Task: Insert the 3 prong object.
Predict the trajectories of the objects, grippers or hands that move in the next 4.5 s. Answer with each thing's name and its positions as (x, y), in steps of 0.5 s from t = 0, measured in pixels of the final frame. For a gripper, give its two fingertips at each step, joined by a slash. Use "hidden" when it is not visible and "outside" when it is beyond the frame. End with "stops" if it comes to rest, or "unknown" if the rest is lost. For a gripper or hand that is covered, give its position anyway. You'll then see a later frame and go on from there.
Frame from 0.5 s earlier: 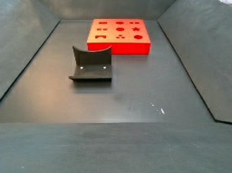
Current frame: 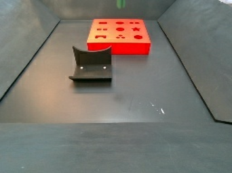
green three-prong peg: (121, 3) (119, 7) (117, 11) (113, 14) (116, 15) (118, 15) (121, 18) (121, 21) (121, 23) (121, 25)
robot gripper: outside outside outside outside outside outside (114, 2)/(126, 5) (115, 9)/(127, 12) (116, 12)/(127, 16) (116, 15)/(127, 19)

